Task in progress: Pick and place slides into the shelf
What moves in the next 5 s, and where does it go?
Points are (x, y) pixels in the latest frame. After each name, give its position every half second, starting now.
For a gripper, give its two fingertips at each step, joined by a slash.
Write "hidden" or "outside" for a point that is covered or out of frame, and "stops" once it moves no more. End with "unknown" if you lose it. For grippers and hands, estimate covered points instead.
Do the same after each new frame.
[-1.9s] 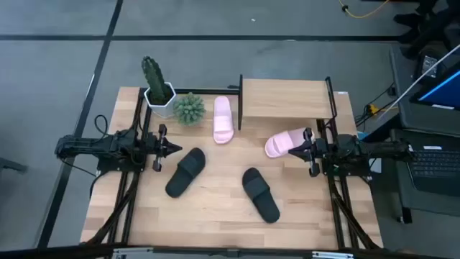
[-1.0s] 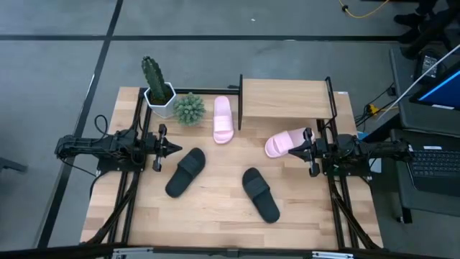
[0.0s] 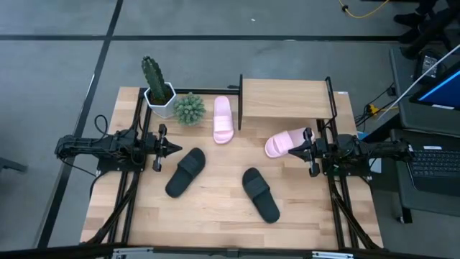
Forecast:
robot's right gripper: (289, 152)/(289, 151) (289, 152)/(289, 151) (289, 152)/(289, 151) (289, 152)/(289, 151) (289, 152)/(289, 151) (289, 152)/(289, 151) (289, 152)/(289, 151) (289, 152)/(289, 151) (293, 148)/(293, 148) (287, 141)/(287, 141) (280, 143)/(280, 142)

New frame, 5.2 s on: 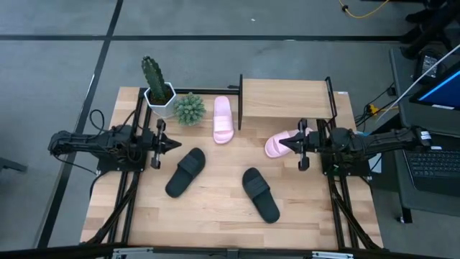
robot's left gripper: (182, 145)/(182, 145) (193, 140)/(193, 140) (204, 134)/(204, 134) (209, 137)/(209, 137) (208, 134)/(209, 140) (214, 135)/(214, 142) (216, 132)/(216, 138) (220, 128)/(220, 133) (216, 126)/(217, 132) stops
robot's right gripper: (280, 142)/(280, 141) (276, 144)/(276, 143) (272, 147)/(272, 147) stops

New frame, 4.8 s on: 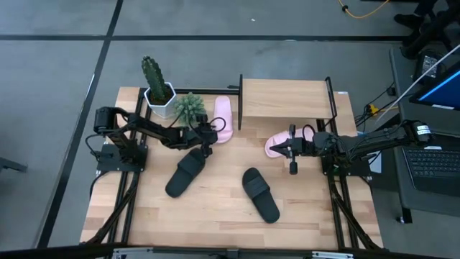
robot's left gripper: (216, 127)/(216, 133) (216, 128)/(217, 134) (218, 128)/(219, 134) (216, 125)/(217, 130) (214, 122)/(216, 127) (214, 122)/(216, 127) (217, 126)/(217, 127) (218, 128)/(218, 128) (213, 127)/(213, 127) (208, 123)/(208, 123) (209, 118)/(209, 118)

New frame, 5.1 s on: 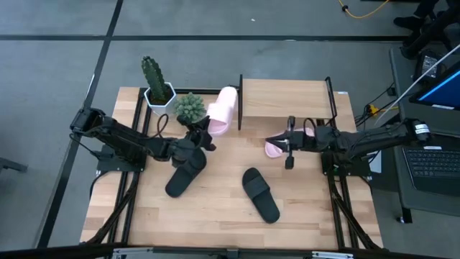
pink slide sandal: (221, 112) (222, 109) (222, 109) (221, 109) (219, 108) (216, 112) (214, 114) (214, 116) (215, 110) (229, 96) (255, 96)
robot's left gripper: (210, 116)/(210, 116) (210, 113)/(210, 113) (210, 114)/(210, 114) (210, 114)/(210, 114) (211, 116)/(211, 116) (212, 120)/(212, 120) (212, 123)/(212, 123) (212, 123)/(213, 125) (200, 114)/(203, 117) (202, 116)/(202, 117) (206, 116)/(206, 116)
robot's right gripper: (265, 140)/(265, 139) (244, 132)/(244, 129) (220, 132)/(221, 123) (217, 123)/(218, 114) (221, 117)/(222, 109) (221, 115)/(222, 110) (221, 114)/(222, 111) (223, 112)/(223, 111) (222, 106)/(222, 106) (242, 90)/(242, 90) (272, 90)/(272, 90)

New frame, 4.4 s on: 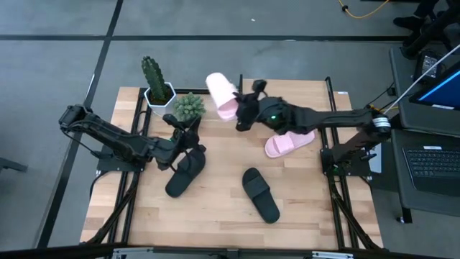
pink slide sandal: (224, 96) (250, 96) (277, 96) (296, 96) (303, 98) (311, 99) (316, 100) stops
robot's right gripper: (235, 94)/(235, 93) (266, 90)/(267, 89) (292, 97)/(292, 96) (308, 96)/(308, 95) (317, 97)/(317, 97) (319, 101)/(320, 100) (324, 101)/(325, 101) stops

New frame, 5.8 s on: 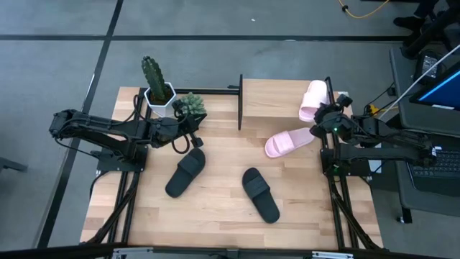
robot's right gripper: (318, 107)/(321, 103) (319, 113)/(324, 107) (322, 111)/(327, 104) (322, 114)/(328, 107) (320, 115)/(325, 108) (317, 115)/(322, 109) (310, 124)/(312, 120) (308, 130)/(308, 130) (306, 136)/(306, 136) (311, 131)/(311, 131) (314, 128)/(314, 128)

